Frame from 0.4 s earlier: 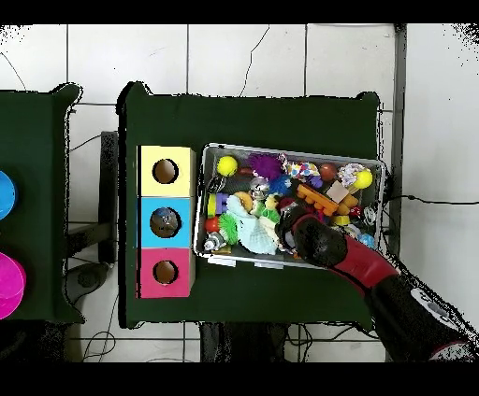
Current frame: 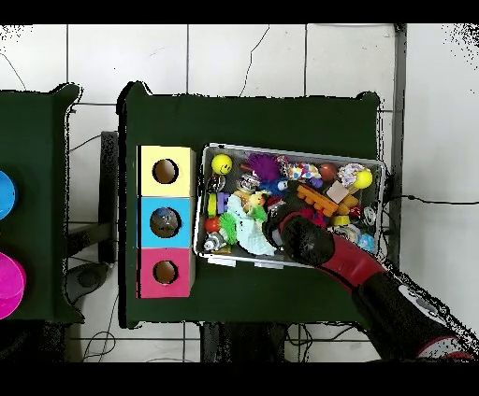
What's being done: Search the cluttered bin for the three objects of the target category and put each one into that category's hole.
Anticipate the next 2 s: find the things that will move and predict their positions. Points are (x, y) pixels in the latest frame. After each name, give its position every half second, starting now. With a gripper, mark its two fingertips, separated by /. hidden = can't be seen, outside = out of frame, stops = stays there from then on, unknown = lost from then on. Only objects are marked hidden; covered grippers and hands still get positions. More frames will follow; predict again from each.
blue spiky ball: (274, 187) (275, 191) (278, 192) (282, 193) (287, 194)
yellow plush toy: (254, 202) (245, 197) (251, 198) (254, 198) (255, 197)
green spiky toy: (259, 213) (250, 211) (258, 209) (264, 206) (267, 204)
gripper: (268, 199)/(274, 210) (255, 196)/(262, 207) (264, 195)/(272, 204) (278, 197)/(288, 205) (295, 200)/(305, 208)

